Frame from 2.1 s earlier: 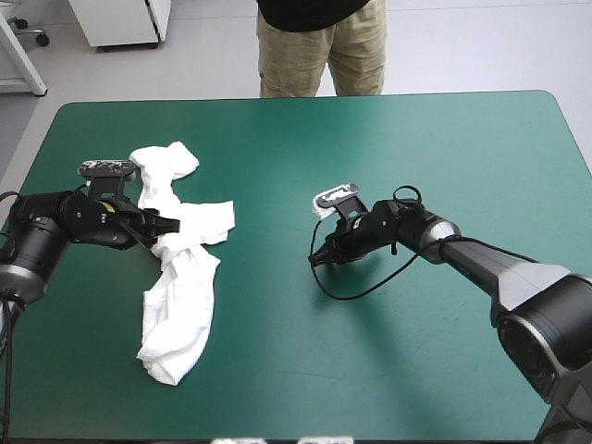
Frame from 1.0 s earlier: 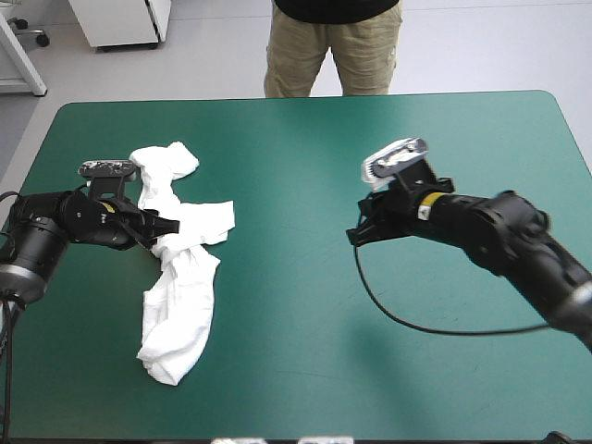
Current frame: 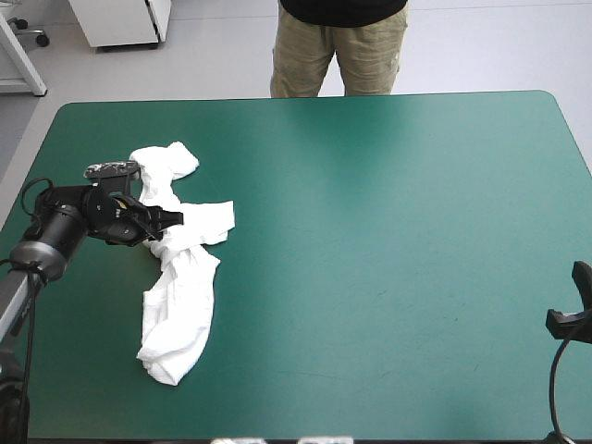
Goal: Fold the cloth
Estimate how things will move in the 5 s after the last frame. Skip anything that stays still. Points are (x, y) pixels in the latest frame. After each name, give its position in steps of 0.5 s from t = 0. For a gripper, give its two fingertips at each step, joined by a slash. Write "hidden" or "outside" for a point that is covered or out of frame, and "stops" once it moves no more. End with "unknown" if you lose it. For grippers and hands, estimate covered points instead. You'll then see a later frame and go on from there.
white cloth shirt: (179, 261) (182, 252) (209, 253) (323, 291) (352, 310) (361, 310) stops
left gripper: (164, 220)/(159, 241) (183, 220)/(181, 224) (221, 225)/(218, 228) (345, 291)/(342, 293) (377, 317)/(373, 320) (376, 286)/(355, 304) (323, 298)/(300, 321) (259, 323)/(239, 347) (254, 334)/(251, 338) stops
right gripper: (575, 265)/(583, 289) (570, 266)/(578, 290) (577, 263)/(585, 287) (582, 261)/(588, 285) (581, 260)/(588, 284) (582, 258)/(589, 282) (580, 254)/(587, 278) (577, 251)/(585, 275) (565, 251)/(574, 276) (478, 225)/(485, 258) (444, 213)/(450, 238)

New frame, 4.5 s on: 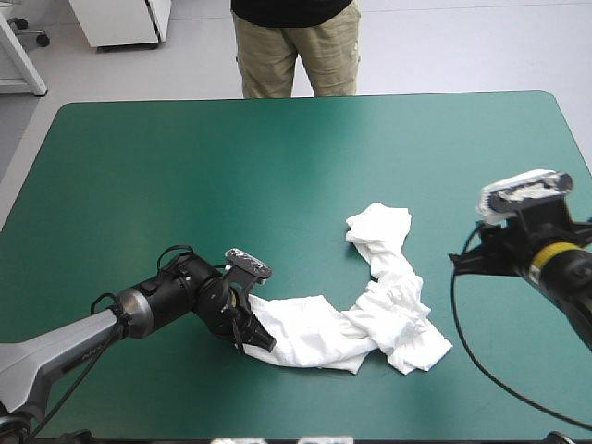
white cloth shirt: (363, 309) (363, 309) (363, 309) (363, 307) (363, 304) (329, 243) (262, 124) (279, 199) (299, 303) (321, 252) (325, 242)
left gripper: (254, 334)/(251, 338) (254, 334)/(251, 338) (254, 334)/(251, 337) (250, 324)/(246, 328) (245, 314)/(241, 318) (173, 224)/(169, 228) (1, 65)/(0, 73) (27, 131)/(26, 138) (118, 229)/(115, 234) (189, 188)/(186, 193) (212, 168)/(207, 187)
right gripper: (479, 226)/(486, 259) (445, 213)/(451, 239) (413, 201)/(418, 219) (411, 199)/(415, 211) (409, 197)/(411, 204) (441, 138)/(443, 144) (537, 42)/(538, 50) (566, 125)/(566, 134) (478, 231)/(480, 237) (433, 200)/(435, 207) (433, 163)/(438, 186)

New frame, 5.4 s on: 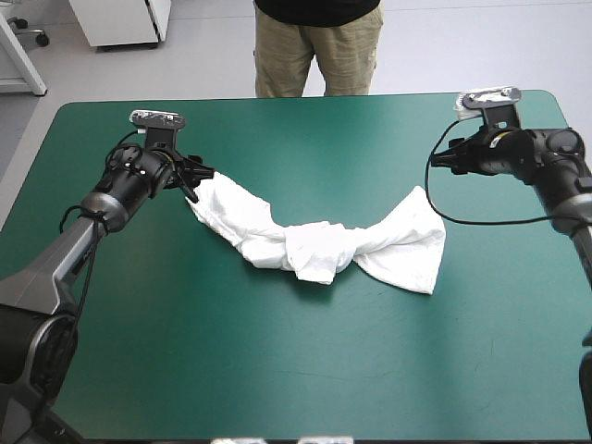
white cloth shirt: (324, 242) (324, 242) (324, 242) (324, 242) (324, 242) (324, 242) (320, 244) (315, 245) (308, 243) (282, 165) (261, 226)
left gripper: (200, 160)/(192, 187) (173, 176)/(170, 197) (189, 184)/(187, 204) (200, 185)/(196, 205) (201, 195)/(198, 202) (199, 200)/(197, 204) (194, 203)/(191, 206) (187, 204)/(184, 208) (174, 199)/(171, 203) (53, 80)/(51, 86) (14, 111)/(13, 118)
right gripper: (450, 143)/(455, 172) (454, 169)/(459, 195) (454, 174)/(459, 199) (456, 174)/(460, 199) (469, 176)/(476, 211) (458, 231)/(465, 265) (447, 252)/(452, 278) (437, 252)/(441, 268) (433, 246)/(435, 251) (519, 119)/(521, 127) (509, 143)/(511, 151)

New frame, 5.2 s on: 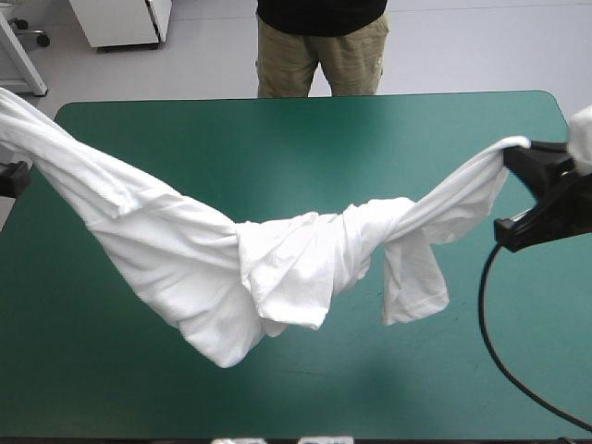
white cloth shirt: (254, 248) (276, 247) (297, 246) (310, 245) stops
left gripper: (0, 122)/(0, 130) (67, 147)/(66, 153) (133, 172)/(132, 177) (185, 199)/(181, 210) (199, 221)/(191, 250) (180, 220)/(174, 250) (160, 217)/(157, 243) (169, 222)/(167, 239) (179, 227)/(177, 236) stops
right gripper: (505, 151)/(508, 159) (468, 172)/(470, 179) (430, 192)/(432, 199) (406, 201)/(411, 216) (412, 194)/(421, 221) (441, 198)/(450, 230) (447, 216)/(455, 247) (449, 213)/(456, 245) (450, 211)/(457, 243) (429, 226)/(435, 251) (419, 241)/(421, 249)

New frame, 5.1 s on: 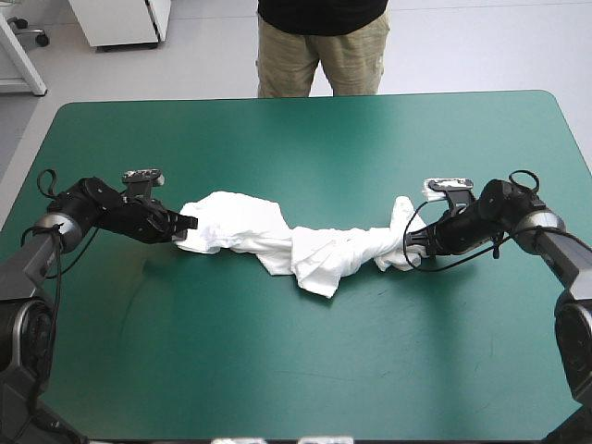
white cloth shirt: (310, 245) (313, 250) (287, 237) (264, 254) (251, 284) (257, 264) (284, 256) (291, 253) stops
left gripper: (183, 229)/(181, 234) (179, 243)/(176, 247) (74, 187)/(71, 193) outside outside (76, 173)/(74, 179) (167, 182)/(165, 188) (190, 209)/(186, 225) (182, 241)/(177, 269) (206, 265)/(199, 298) (241, 277)/(233, 300)
right gripper: (418, 242)/(420, 248) (432, 239)/(434, 245) (492, 182)/(494, 188) (553, 163)/(555, 171) (545, 199)/(546, 208) (439, 233)/(441, 239) (415, 218)/(417, 225) (423, 201)/(427, 211) (446, 190)/(451, 204) (458, 185)/(465, 201) (462, 190)/(469, 208)

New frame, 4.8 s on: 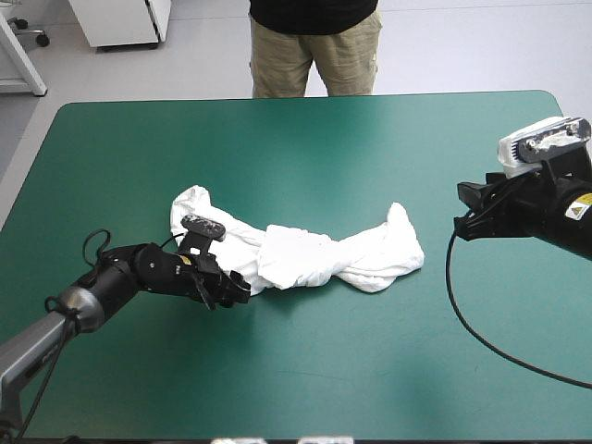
white cloth shirt: (291, 253) (291, 253) (291, 253) (290, 255) (288, 257) (280, 238) (268, 207) (265, 208) (267, 225) (269, 235) (274, 219)
left gripper: (240, 274)/(231, 303) (242, 280)/(236, 297) (243, 286)/(240, 291) (240, 290)/(238, 295) (238, 294)/(235, 299) (205, 257)/(201, 262) (153, 194)/(149, 201) (151, 179)/(147, 185) (175, 188)/(171, 193) (205, 187)/(199, 196) (254, 156)/(242, 180)
right gripper: (459, 186)/(465, 202) (466, 196)/(473, 217) (472, 206)/(480, 232) (445, 227)/(450, 244) (417, 247)/(421, 256) (426, 219)/(429, 225) (457, 161)/(459, 168) (457, 159)/(459, 165) (441, 186)/(443, 192) (426, 200)/(429, 209) (415, 175)/(420, 197)

